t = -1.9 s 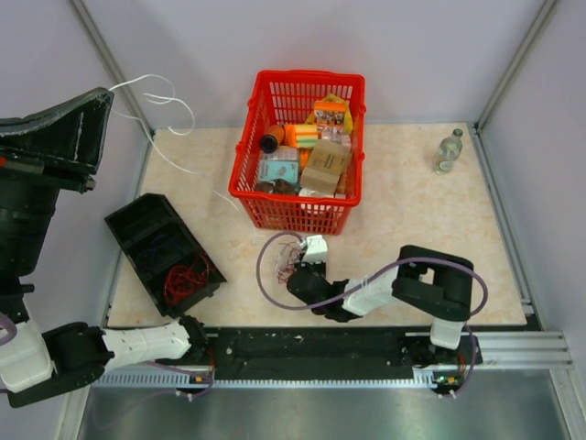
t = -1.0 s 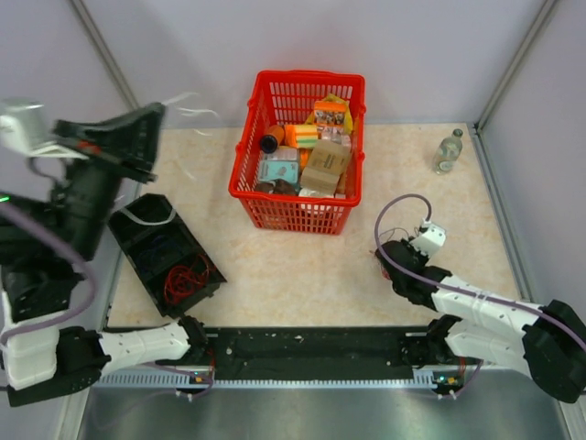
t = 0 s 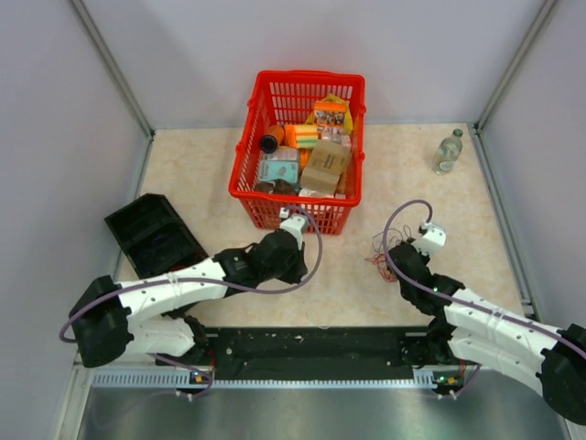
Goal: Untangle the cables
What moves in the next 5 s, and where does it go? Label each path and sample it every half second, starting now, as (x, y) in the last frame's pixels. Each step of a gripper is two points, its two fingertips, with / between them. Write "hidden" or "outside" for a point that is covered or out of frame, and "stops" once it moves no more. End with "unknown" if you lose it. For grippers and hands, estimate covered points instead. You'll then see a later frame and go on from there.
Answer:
white cable: (305, 281) (322, 300) (325, 302) (289, 271) (200, 219) (145, 215) (143, 216) (138, 218) (136, 220) (136, 220) hidden
white cable: (388, 252) (387, 253) (386, 253) (385, 255) (381, 256) (375, 257) (373, 257) (361, 262) (340, 270) stops
white cable: (388, 254) (386, 254) (385, 253) (385, 255) (381, 256) (375, 256) (374, 256) (363, 261) (342, 268) (343, 264) (345, 262)
red cable: (385, 263) (384, 263) (385, 265) (383, 267) (379, 268) (375, 269) (374, 268) (364, 273) (347, 281) (347, 275) (349, 272)
thin purple cable: (390, 247) (390, 248) (389, 248) (386, 250) (380, 251) (373, 253) (372, 252) (360, 257) (338, 264) (339, 258) (341, 255)
robot's left gripper: (305, 270)/(305, 271) (310, 283)/(331, 295) (306, 285)/(329, 302) (293, 267)/(293, 267) (165, 209)/(165, 209) (136, 209)/(136, 209) (133, 213)/(142, 202) (177, 205)/(194, 192) (201, 217)/(220, 208) (160, 186)/(173, 162) (169, 195)/(174, 177)
robot's right gripper: (397, 252)/(398, 252) (396, 253)/(397, 253) (395, 254)/(396, 254) (393, 255)/(393, 255) (388, 256)/(388, 256) (383, 254)/(383, 254) (383, 253)/(384, 253) (370, 261)/(370, 261) (347, 263)/(347, 263) (349, 259)/(349, 259) (352, 256)/(353, 256)

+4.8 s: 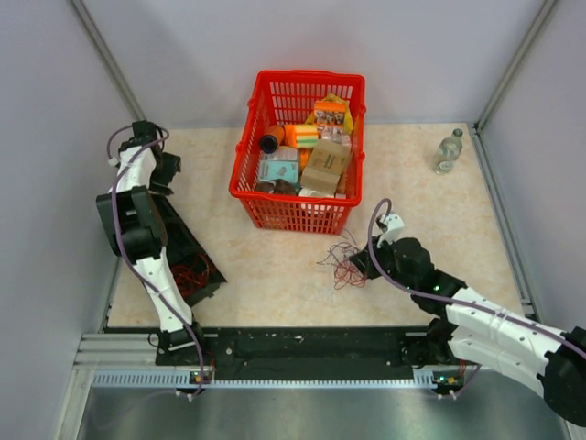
white cable: (340, 266) (341, 266) (343, 267) (343, 267) (343, 268) (335, 273) (330, 270) (321, 263) (288, 245) (264, 252) hidden
white cable: (344, 262) (346, 261) (347, 264) (347, 264) (347, 266) (339, 272) (338, 271) (350, 266) (377, 258) (388, 253) (384, 254)
red cable: (348, 272) (350, 271) (351, 275) (352, 276) (352, 278) (344, 284) (344, 282) (356, 276) (379, 269) (389, 265) (386, 267)
thin purple cable: (341, 255) (343, 254) (344, 257) (345, 257) (344, 259) (335, 264) (337, 262) (346, 258) (377, 250) (389, 247) (387, 248)
robot's left gripper: (171, 194)/(177, 174) (170, 185)/(170, 185) (138, 202)/(138, 202) (150, 211)/(150, 210) (144, 231)/(153, 201) (235, 235)/(249, 232) (299, 275)/(313, 291) (306, 256)/(306, 256) (239, 235)/(239, 235) (274, 268)/(274, 268) (269, 275)/(299, 277)
robot's right gripper: (351, 256)/(351, 256) (353, 256)/(354, 256) (354, 260)/(354, 260) (355, 260)/(355, 260) (355, 262)/(355, 262) (345, 268)/(346, 267) (345, 265)/(346, 265) (360, 262)/(360, 262) (410, 263)/(411, 263) (398, 252)/(399, 252) (390, 255)/(391, 255)

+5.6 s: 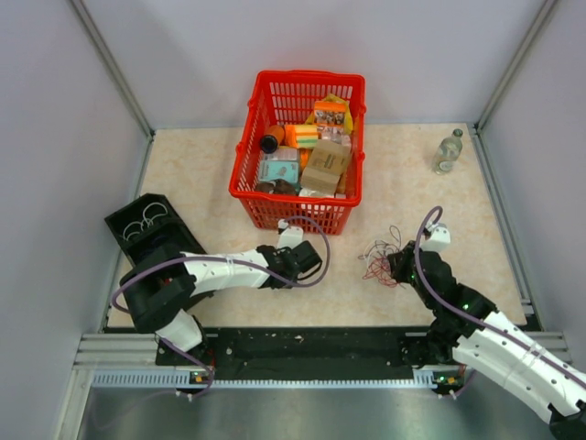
white cable: hidden hidden (147, 214) (141, 219) (137, 220) stops
white cable: (378, 255) (377, 253) (376, 252) (374, 252) (361, 264) (327, 280) (324, 280) (325, 279) (325, 275) (222, 247) (96, 215)
red cable: (382, 269) (381, 267) (380, 265) (379, 266) (367, 276) (340, 291) (336, 291) (337, 291) (342, 286) (369, 277) (393, 270)
thin purple cable: (385, 249) (383, 248) (382, 246) (380, 247) (362, 257) (326, 274) (323, 274) (324, 274) (330, 271) (364, 262) (395, 259)
robot's left gripper: (283, 277)/(284, 278) (201, 217)/(201, 217) (141, 205)/(141, 205) (132, 223)/(142, 195) (202, 202)/(220, 189) (295, 275)/(309, 284) (317, 272)/(321, 273) (315, 270)/(319, 271) (313, 266)/(313, 266) (222, 219)/(222, 219) (85, 199)/(85, 199)
robot's right gripper: (390, 256)/(390, 256) (390, 255)/(391, 255) (389, 253)/(389, 253) (388, 252)/(389, 252) (372, 260)/(373, 260) (335, 276)/(335, 275) (332, 274)/(332, 274) (333, 275)/(333, 275) (343, 269)/(343, 268) (396, 264)/(397, 264) (405, 264)/(416, 270)

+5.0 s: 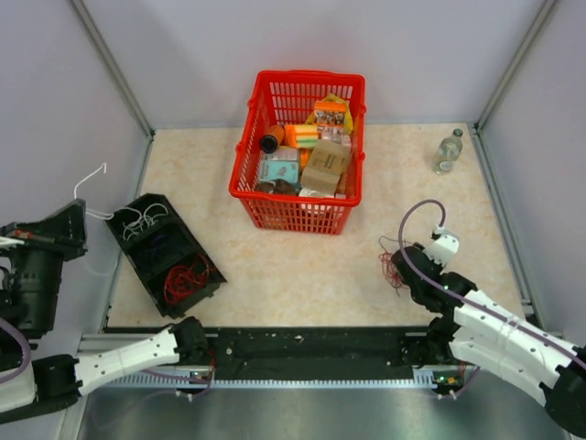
white cable: (145, 220) (145, 220) (145, 220) (145, 220) (145, 220) (145, 220) hidden hidden (145, 220) (147, 224) (152, 231)
white cable: (136, 220) (136, 220) (136, 220) (136, 220) (136, 220) (136, 220) hidden hidden (136, 220) (138, 224) (144, 232)
white cable: (96, 215) hidden hidden hidden hidden hidden hidden hidden (143, 212) (147, 216) (152, 227)
black compartment tray: (166, 254) (166, 254) (166, 254) (166, 254) (166, 254) (166, 254) (166, 254) (166, 254) (166, 254) (169, 259) (177, 268)
robot's left gripper: (86, 198)/(86, 198) (192, 181)/(192, 181) (281, 233)/(281, 233) (289, 285)/(292, 286) (292, 290)/(319, 304) (289, 287)/(306, 294) (279, 269)/(279, 269) (161, 206)/(161, 206) (137, 192)/(137, 192) (141, 199)/(141, 199) (140, 202)/(140, 202)
robot's right gripper: (404, 264)/(416, 270) (375, 260)/(395, 261) (379, 257)/(399, 260) (380, 256)/(400, 260) (380, 258)/(399, 261) (379, 259)/(398, 262) (380, 258)/(398, 261) (378, 258)/(397, 261) (375, 259)/(394, 261) stops

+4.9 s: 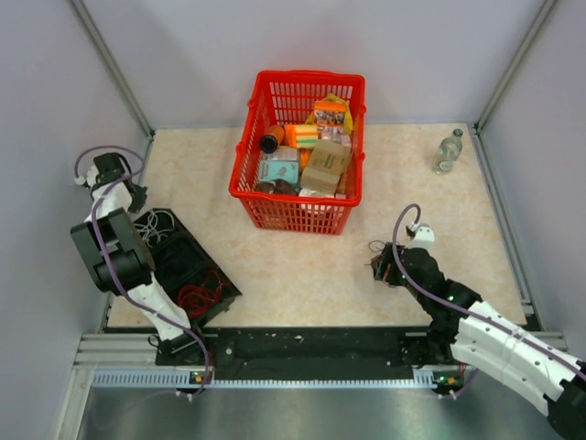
white cable: (152, 226) (149, 233) (153, 236) (153, 237) hidden (148, 241) stops
red cable: (385, 268) (385, 268) (385, 268) (385, 268) (382, 267) (367, 268) (351, 280) (336, 287) (330, 288) (325, 292) (317, 289)
thin purple cable: (385, 258) (385, 258) (385, 258) (385, 258) (383, 258) (370, 263) (354, 275) (341, 281) (336, 287) (331, 293) (320, 294)
red basket of groceries: (299, 152) (299, 152) (299, 152) (299, 152) (303, 153) (320, 155) stops
robot's left gripper: (142, 205)/(142, 205) (139, 211)/(139, 211) (156, 235)/(156, 235) (141, 236)/(149, 209) (219, 197)/(244, 190) (246, 236)/(270, 239) (311, 271)/(326, 289) (314, 279)/(325, 296) (301, 270)/(317, 294) (319, 278)/(320, 281) (318, 258)/(318, 258)
robot's right gripper: (373, 262)/(392, 263) (368, 265)/(386, 266) (368, 262)/(386, 264) (368, 262)/(386, 264) (371, 264)/(382, 264) (359, 269)/(360, 268) (326, 286)/(326, 286) (319, 284)/(319, 283) (319, 286)/(319, 286) (317, 290)/(317, 290) (340, 267)/(362, 264)

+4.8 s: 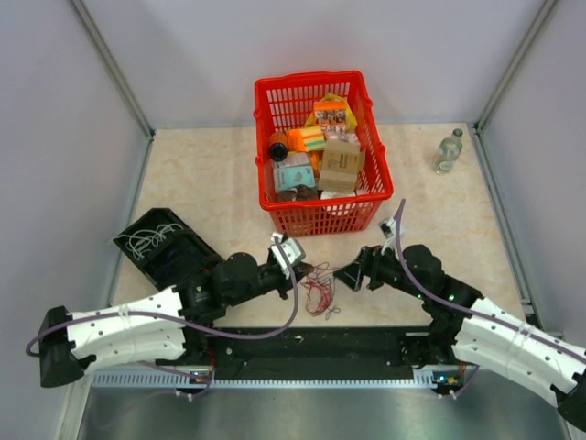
red cable: (319, 290) (313, 288) (327, 278) (322, 284) (322, 272) (248, 233) (194, 236) (200, 271) (209, 275) (207, 272) (205, 269)
thin purple cable: (322, 293) (314, 294) (328, 285) (322, 293) (323, 285) (356, 270) (379, 266) (380, 266) (379, 265) (371, 266) (364, 268)
robot's left gripper: (313, 268)/(313, 268) (326, 249)/(326, 249) (332, 243)/(332, 243) (334, 242)/(334, 242) (332, 237)/(332, 237) (221, 173)/(221, 173) (199, 190)/(199, 190) (193, 236)/(193, 236) (183, 276)/(183, 276) (183, 297)/(190, 283) (187, 247)/(207, 226)
robot's right gripper: (334, 272)/(351, 266) (325, 280)/(342, 277) (343, 270)/(361, 262) (336, 288)/(346, 269) (327, 283)/(327, 282) (389, 268)/(389, 268) (398, 269)/(398, 269) (396, 268)/(396, 268) (395, 267)/(395, 267) (394, 268)/(394, 268) (371, 273)/(371, 273)

